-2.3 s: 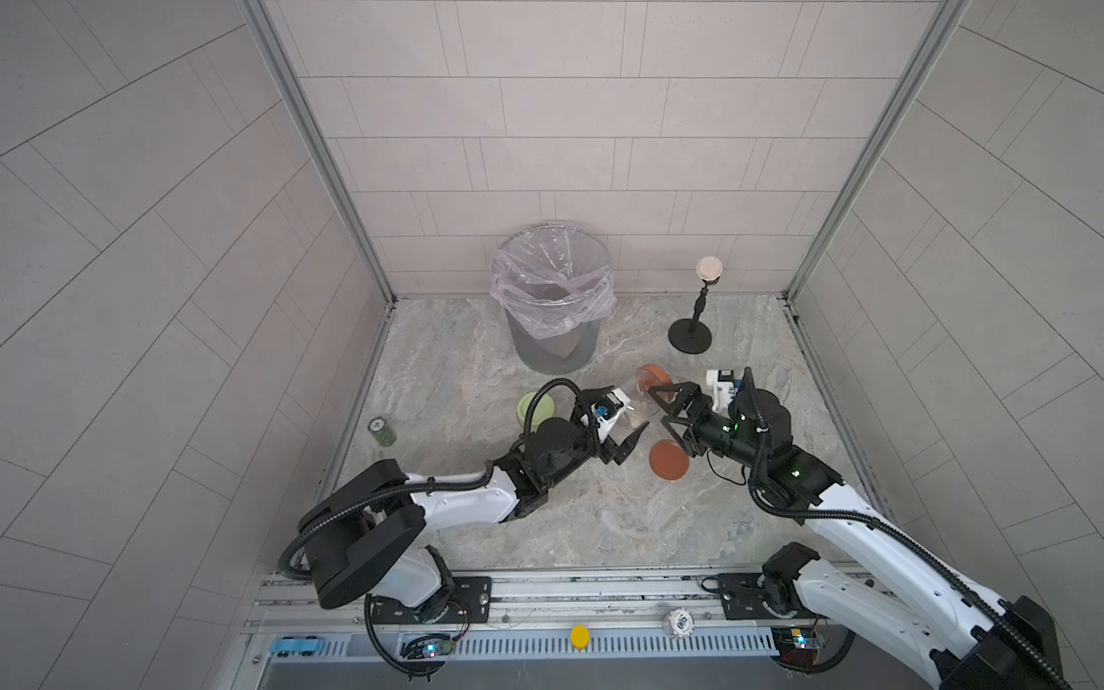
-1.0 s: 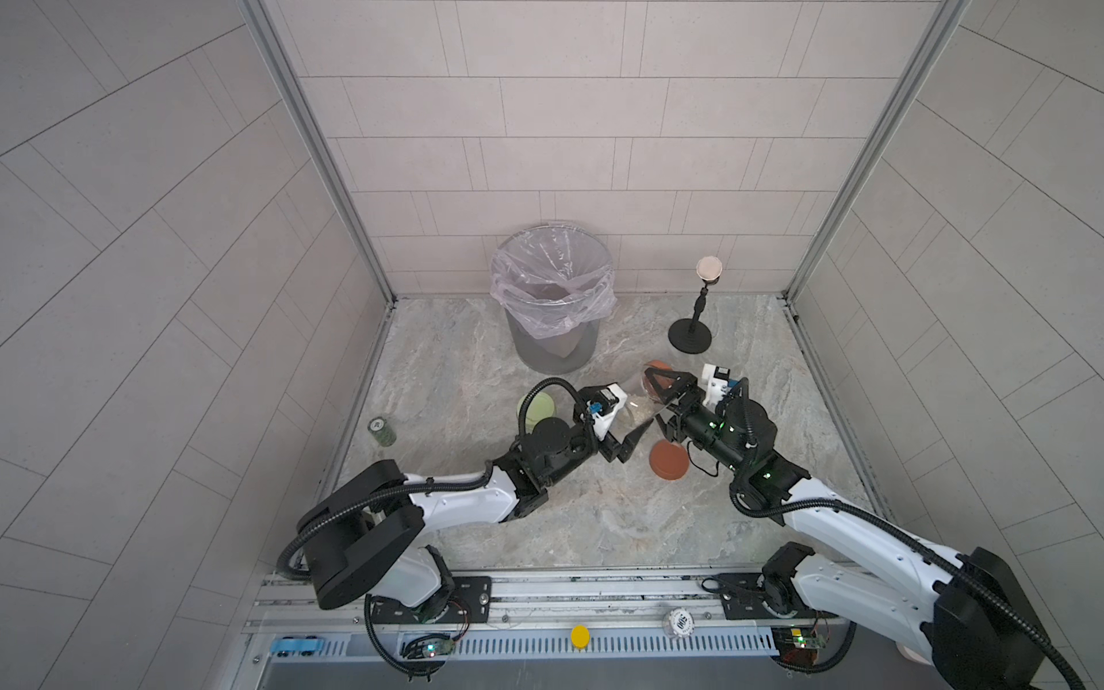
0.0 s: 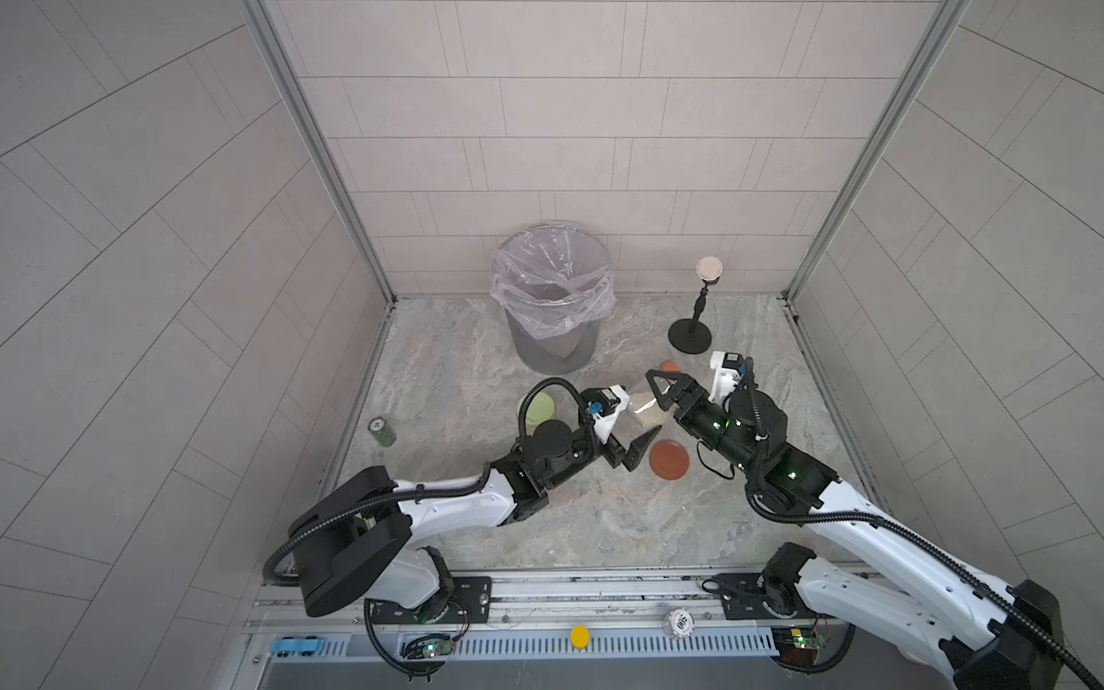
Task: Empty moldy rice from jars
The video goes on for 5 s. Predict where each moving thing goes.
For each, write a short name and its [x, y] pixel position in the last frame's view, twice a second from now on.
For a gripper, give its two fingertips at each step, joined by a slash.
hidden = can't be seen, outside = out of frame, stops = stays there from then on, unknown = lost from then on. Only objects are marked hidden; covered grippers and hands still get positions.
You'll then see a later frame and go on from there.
clear jar of rice: [647, 400] [647, 399] [657, 402] [659, 405] [648, 408] [638, 408] [633, 401] [629, 401] [621, 408] stops
orange-brown jar lid: [666, 374] [664, 373] [671, 374] [668, 378] [655, 381] [645, 381] [641, 373] [637, 374] [630, 381] stops
left gripper: [662, 424]/[624, 390] [659, 424]/[620, 390] [633, 411]/[592, 387] [612, 411]/[575, 386] [606, 421]/[568, 395] [610, 431]/[572, 402] [632, 440]/[594, 403] [643, 438]/[605, 402] stops
right gripper: [647, 373]/[662, 407] [634, 379]/[653, 414] [640, 383]/[657, 419] [637, 386]/[656, 422] [624, 392]/[645, 427] [614, 395]/[637, 428] [610, 388]/[634, 424] [608, 389]/[633, 427] [610, 398]/[630, 434] stops

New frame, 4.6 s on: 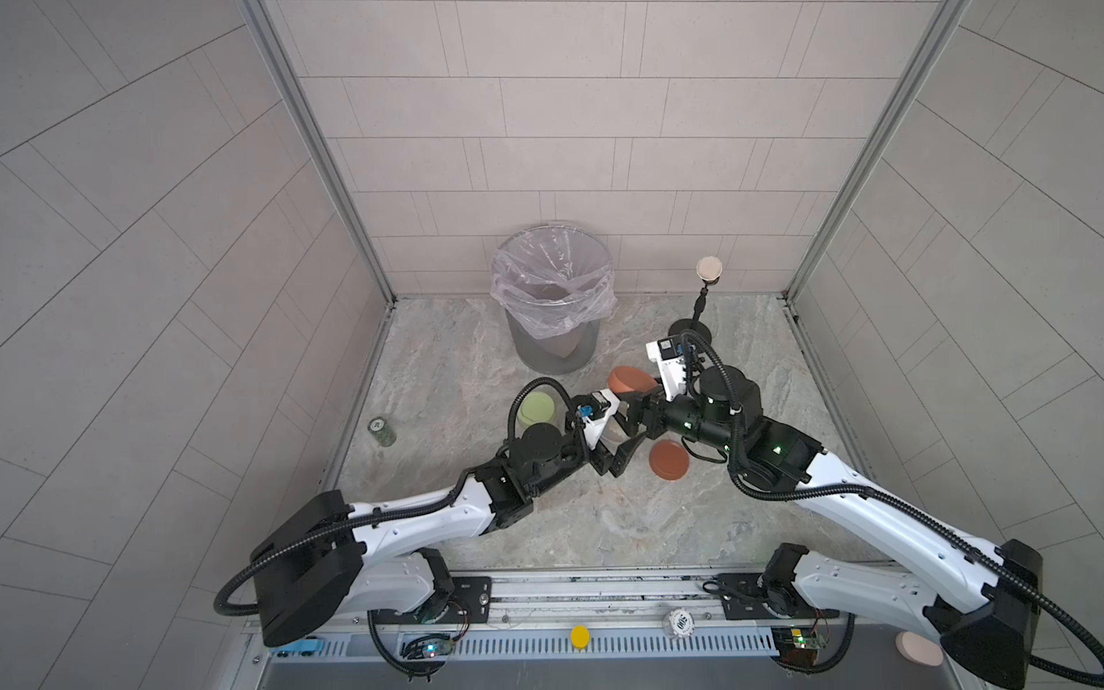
orange-brown jar lid: [631, 381] [633, 381] [636, 387] [636, 395] [641, 410] [647, 412] [649, 412] [648, 409] [645, 390] stops
right gripper: [612, 398]/[630, 435] [614, 398]/[631, 436] [624, 396]/[643, 436] [645, 382]/[670, 424] [666, 367]/[695, 398] [636, 401]/[665, 417] [632, 406]/[664, 422] [636, 403]/[661, 422] [652, 367]/[637, 409] stops

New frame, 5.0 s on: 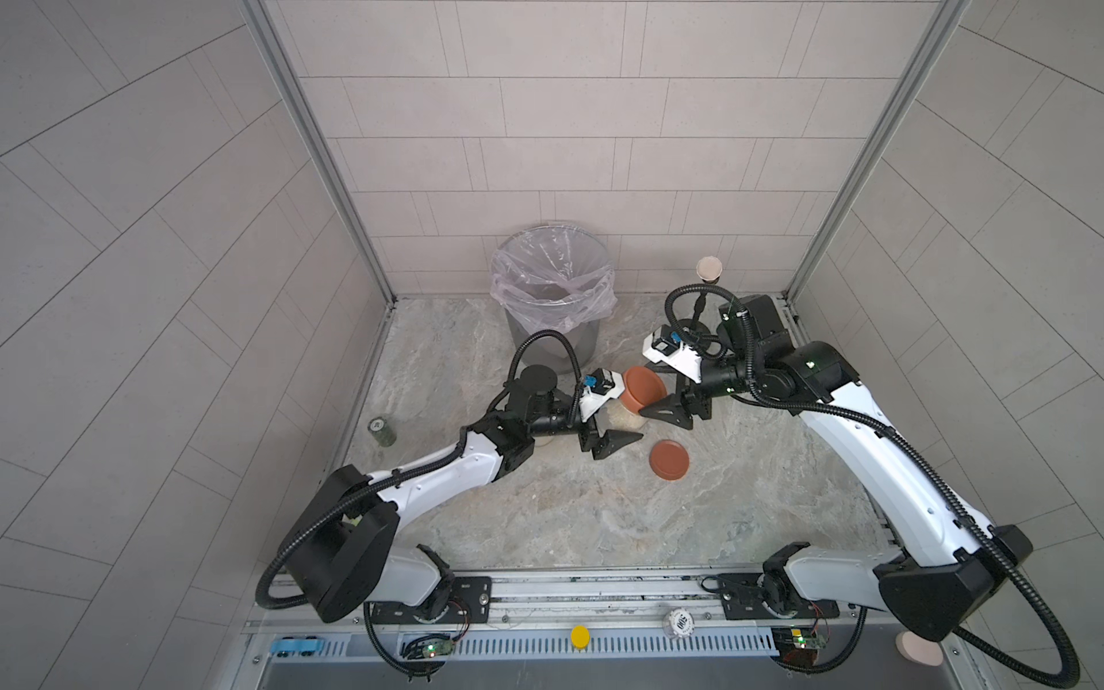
clear jar of rice: [626, 409] [619, 414] [618, 419] [616, 421] [614, 419] [609, 411] [580, 428] [559, 436] [554, 438] stops
orange-brown jar lid: [643, 390] [640, 397] [638, 402] [643, 405] [649, 411] [662, 398] [650, 436] [623, 442] [620, 450] [618, 459] [618, 463]
left gripper: [642, 435]/[614, 390] [637, 443]/[607, 397] [635, 450]/[605, 400] [633, 450]/[604, 400] [631, 447]/[602, 398] [623, 443]/[590, 395] [595, 457]/[561, 414] [578, 462]/[540, 426] [574, 461]/[535, 426] stops
right gripper: [650, 367]/[640, 412] [645, 371]/[643, 419] [642, 376]/[642, 426] [647, 381]/[649, 433] [656, 386]/[656, 436] [668, 374]/[662, 424] [649, 411]/[650, 459] [614, 419]/[618, 457] [612, 429]/[613, 464] [609, 438]/[608, 471] [607, 438]/[605, 472]

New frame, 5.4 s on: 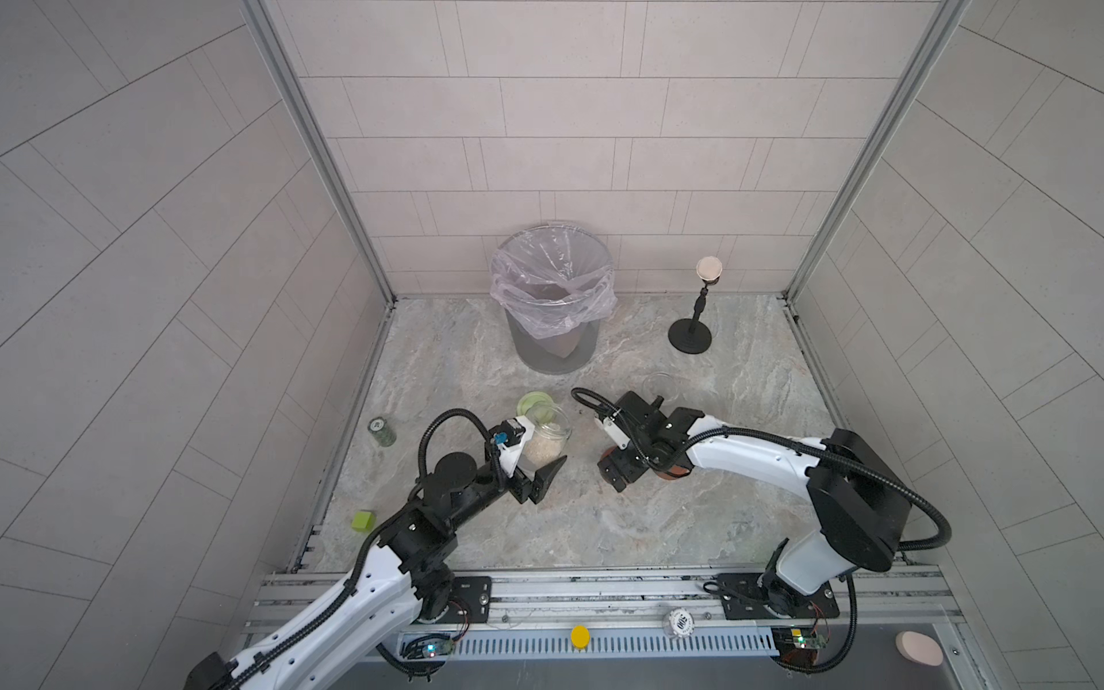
clear jar of rice: [547, 438] [545, 431] [547, 396] [555, 319] [543, 273] [547, 267] [539, 260] [531, 253] [524, 247] stops
left gripper: [568, 455]/[528, 426] [568, 448]/[526, 419] [570, 414]/[529, 383] [574, 340]/[540, 307] [564, 293]/[530, 259] [568, 286]/[536, 254] [560, 276]/[527, 248] [553, 265]/[518, 242] [545, 257]/[510, 240] [536, 256]/[505, 251] [528, 255]/[500, 262]
right gripper: [605, 436]/[604, 471] [627, 422]/[615, 445] [635, 385]/[625, 407] [621, 312]/[637, 350] [568, 278]/[586, 314] [540, 254]/[547, 298] [536, 242]/[546, 282] [533, 231]/[546, 266] [529, 221]/[545, 254] [526, 215]/[542, 257] [523, 209]/[540, 260]

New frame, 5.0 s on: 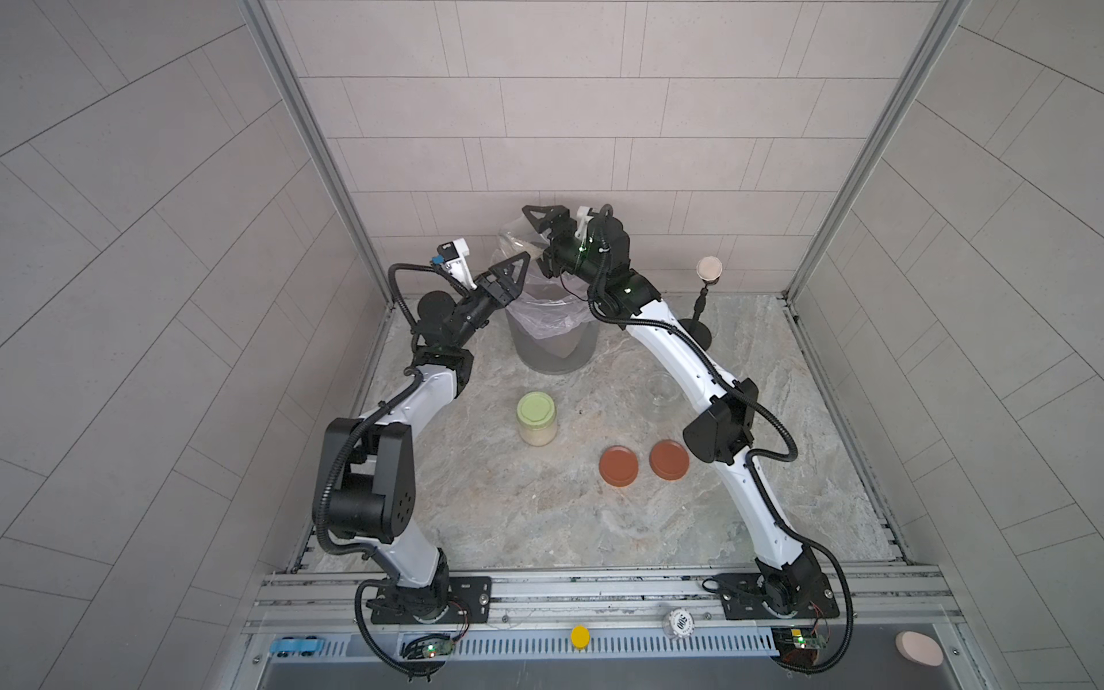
clear jar of rice: [519, 245] [518, 243] [515, 242] [514, 238] [515, 237] [518, 237] [521, 238] [530, 240] [535, 240] [538, 250] [548, 259]
left gripper: [528, 255]/[500, 262] [529, 250]/[500, 258] [532, 244]/[499, 256] [531, 238]/[498, 253] [531, 237]/[498, 253] [534, 235]/[501, 252] [536, 235]/[504, 252] [541, 234]/[509, 250] [540, 234]/[511, 250] [546, 240]/[520, 249] [559, 252]/[544, 246]
right gripper: [523, 209]/[540, 260] [519, 214]/[536, 266] [519, 214]/[535, 267] [519, 212]/[535, 266] [520, 211]/[536, 268] [524, 211]/[539, 269] [524, 215]/[543, 275] [537, 224]/[553, 284] [555, 235]/[567, 277] [594, 247]/[612, 285] [660, 298]/[662, 331]

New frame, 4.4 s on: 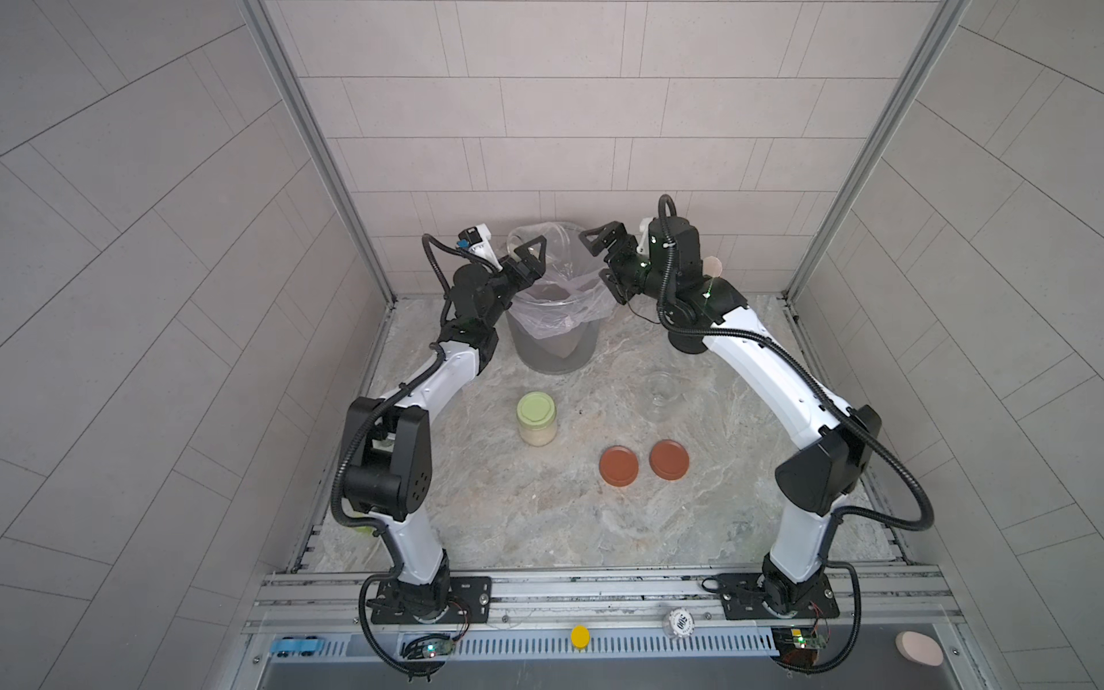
clear jar of rice: [536, 248] [546, 257] [555, 266] [549, 269] [557, 262] [559, 257] [556, 254] [552, 250] [551, 243] [553, 255] [548, 260]
left gripper: [543, 238]/[516, 250] [556, 249]/[539, 247] [569, 260]/[562, 243] [563, 276]/[560, 258] [572, 281]/[572, 262] [575, 276]/[573, 258] [574, 269]/[569, 252] [572, 262]/[565, 244] [570, 257]/[568, 239] [570, 273]/[571, 254] [564, 279]/[566, 260]
right gripper: [581, 236]/[602, 276] [647, 288]/[652, 322] [712, 340]/[702, 367] [709, 356]/[704, 381] [703, 363]/[699, 387] [695, 364]/[692, 388] [687, 364]/[685, 387] [681, 364]/[680, 386] [680, 364]/[680, 386] [676, 364]/[676, 389] [672, 365]/[673, 393]

